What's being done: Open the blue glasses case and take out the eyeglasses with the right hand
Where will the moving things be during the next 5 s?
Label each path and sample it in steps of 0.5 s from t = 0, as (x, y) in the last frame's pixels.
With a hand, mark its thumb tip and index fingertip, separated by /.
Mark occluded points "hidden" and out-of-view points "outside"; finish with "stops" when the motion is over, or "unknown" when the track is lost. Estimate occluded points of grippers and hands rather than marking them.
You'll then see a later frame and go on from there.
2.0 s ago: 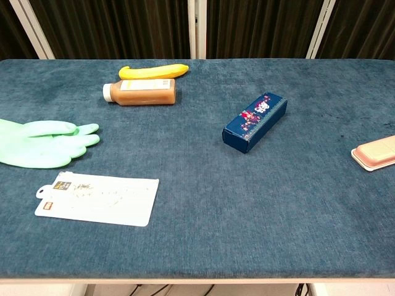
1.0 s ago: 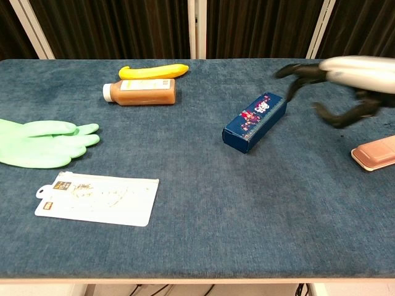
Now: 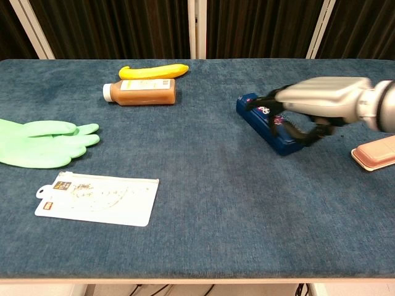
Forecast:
blue glasses case: (270, 124) (272, 124) (259, 127) (253, 129) (251, 129) (250, 128) (271, 132) (267, 132) (265, 131) (259, 133) (215, 145)
thin-rimmed eyeglasses: hidden hidden hidden hidden hidden hidden (276, 137) (277, 135) (277, 135) (270, 137) (223, 152)
right robot hand: (285, 123)/(275, 136) (333, 83)/(309, 96) (267, 94)/(250, 109) (261, 115)/(242, 99) (263, 127)/(243, 102) (260, 128)/(239, 116) (273, 115)/(256, 118) (258, 110)/(232, 80) (307, 108)/(281, 58) (308, 117)/(271, 70) (260, 148)/(208, 99)

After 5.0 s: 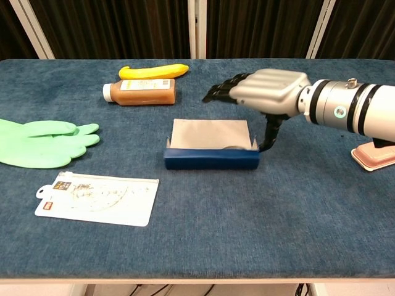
blue glasses case: (212, 146) (206, 152) (206, 152) (248, 151) (269, 150) (267, 151) (242, 152) (230, 150) stops
thin-rimmed eyeglasses: (219, 154) hidden hidden (257, 150) (257, 150) (255, 150) (225, 146) (211, 142) stops
right robot hand: (257, 150)/(204, 101) (199, 164)/(147, 134) (174, 159)/(129, 145) (223, 125)/(187, 116) (256, 132)/(206, 100) (254, 150)/(195, 107) (224, 136)/(178, 101) (216, 125)/(182, 97) (217, 134)/(192, 122) (212, 132)/(199, 128) (209, 131)/(200, 129)

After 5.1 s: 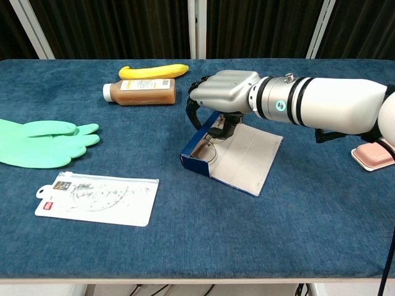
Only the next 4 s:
blue glasses case: (230, 150) (230, 133) (234, 121) (240, 121) (238, 124) stops
thin-rimmed eyeglasses: (211, 142) (216, 119) (236, 120) (261, 143) (267, 148) (267, 148) (267, 150) (231, 163) (200, 180)
right robot hand: (209, 131)/(200, 129) (215, 107)/(206, 103) (224, 94)/(214, 86) (231, 95)/(220, 86) (254, 100)/(222, 62) (272, 144)/(257, 131) (267, 147)/(264, 145) (234, 156)/(230, 154) (223, 154)/(192, 129)

